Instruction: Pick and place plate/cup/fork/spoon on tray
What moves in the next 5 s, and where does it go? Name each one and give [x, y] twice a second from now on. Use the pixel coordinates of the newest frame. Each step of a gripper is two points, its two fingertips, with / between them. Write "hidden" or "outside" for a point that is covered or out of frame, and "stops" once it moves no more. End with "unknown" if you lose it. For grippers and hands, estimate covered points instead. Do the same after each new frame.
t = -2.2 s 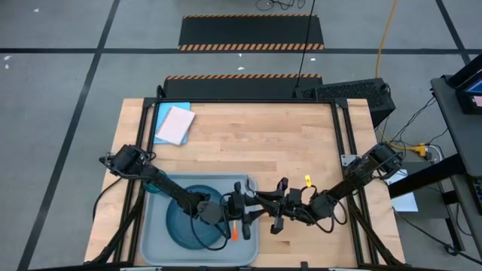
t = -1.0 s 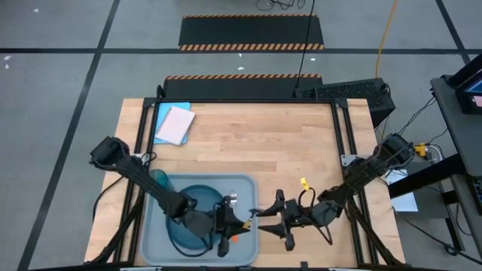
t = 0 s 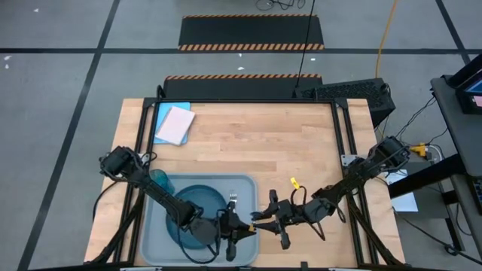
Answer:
spoon with yellow handle: [253, 222] [253, 222] [252, 222] [250, 221] [248, 220] [249, 217] [250, 214] [250, 214] [248, 213] [245, 215] [243, 216]
robot's left gripper: [256, 232]/[256, 234] [255, 232]/[256, 234] [249, 227]/[249, 240] [235, 206]/[236, 222] [233, 207]/[234, 223] stops
robot's right gripper: [252, 224]/[251, 219] [252, 223]/[251, 222] [251, 222]/[251, 222] [250, 221]/[250, 220] [247, 220]/[247, 220] [248, 217]/[248, 216] [249, 215]/[250, 213] [249, 215]/[250, 212] [249, 214]/[251, 211] [249, 218]/[251, 213] [241, 217]/[246, 211]

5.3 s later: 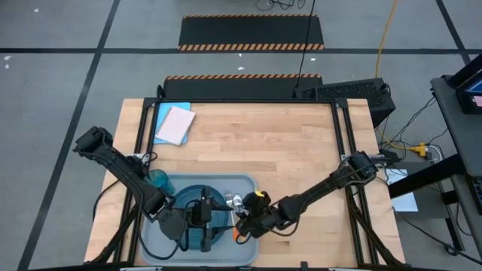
spoon with yellow handle: [241, 218] [241, 217] [242, 213] [242, 211] [252, 206] [252, 204] [253, 207] stops
robot's right gripper: [236, 214]/[241, 208] [236, 214]/[241, 209] [239, 205]/[241, 203] [238, 202]/[238, 202] [248, 198]/[248, 198] [250, 195]/[250, 195] [247, 198]/[249, 196] [243, 207]/[249, 202] [244, 207]/[250, 201] [249, 204]/[255, 199] [249, 200]/[255, 196]

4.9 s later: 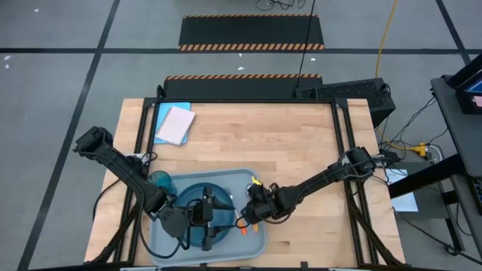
robot's right gripper: [249, 201]/[255, 196] [249, 203]/[253, 199] [248, 203]/[252, 200] [247, 196]/[248, 195] [247, 195]/[247, 195] [252, 190]/[252, 190] [252, 186]/[252, 186] [249, 188]/[253, 185] [249, 205]/[253, 198] [245, 207]/[249, 201] [243, 203]/[244, 200]

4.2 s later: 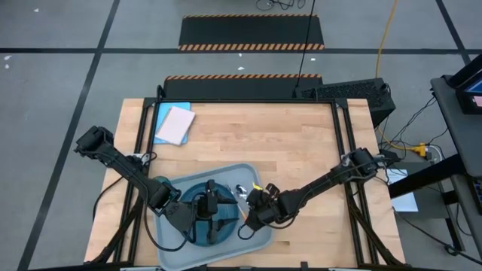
spoon with yellow handle: [252, 204] [252, 204] [252, 204] [252, 203] [253, 202] [254, 202] [253, 201] [253, 199] [252, 196] stops
fork with orange handle: [239, 205] [239, 205] [239, 205] [239, 205] [239, 205] [239, 205] [238, 204] [238, 201] [236, 196] stops
gray-blue tray: [210, 216] [210, 216] [210, 216] [210, 216] [210, 216] [210, 214] [209, 212] [208, 207] [208, 199] [207, 195] [207, 195]
teal plate: [207, 214] [207, 214] [207, 214] [207, 214] [207, 214] [207, 213] [206, 210] [205, 205] [205, 197] [205, 192] [205, 192]
translucent teal cup: [162, 190] [162, 190] [162, 190] [162, 190] [162, 190] [162, 188] [162, 184] [164, 177] [167, 165] [169, 157] [169, 157]
robot's left gripper: [238, 203]/[239, 219] [238, 203]/[239, 219] [238, 203]/[239, 219] [223, 233]/[220, 250] [206, 266]/outside outside [183, 269]/outside [177, 256]/[177, 257] [170, 238]/[171, 239] [170, 242]/[170, 242] [184, 241]/[184, 242]
robot's right gripper: [249, 208]/[254, 201] [242, 204]/[245, 198] [244, 204]/[244, 203] [246, 202]/[246, 202] [242, 200]/[242, 200] [252, 210]/[252, 210] [254, 211]/[254, 211] [252, 209]/[252, 209] [241, 216]/[241, 216] [241, 212]/[241, 212] [240, 211]/[240, 211]

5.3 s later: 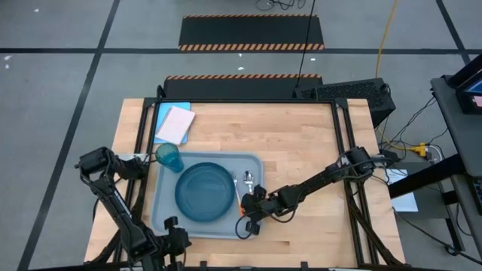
robot's left gripper: [190, 244]/[190, 244] [193, 242]/[193, 243] [195, 244]/[195, 245] [195, 244]/[195, 245] [197, 246]/[197, 247] [198, 247]/[198, 248] [198, 247]/[199, 249] [199, 247]/[199, 248] [205, 245]/[205, 246] [223, 231]/[223, 233] [227, 228]/[227, 229]
robot's right gripper: [244, 213]/[244, 213] [239, 208]/[239, 208] [238, 194]/[238, 194] [241, 189]/[241, 189] [241, 200]/[241, 200] [247, 208]/[247, 208] [243, 209]/[243, 209] [240, 202]/[240, 202] [251, 186]/[251, 186] stops

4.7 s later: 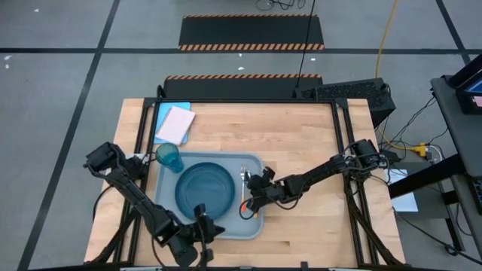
robot's left gripper: [225, 229]/[225, 230] [232, 222]/[232, 223] [240, 202]/[240, 203] [238, 205]/[239, 207] [235, 207]/[235, 208] [236, 207]/[236, 208] [238, 208]/[238, 209] stops

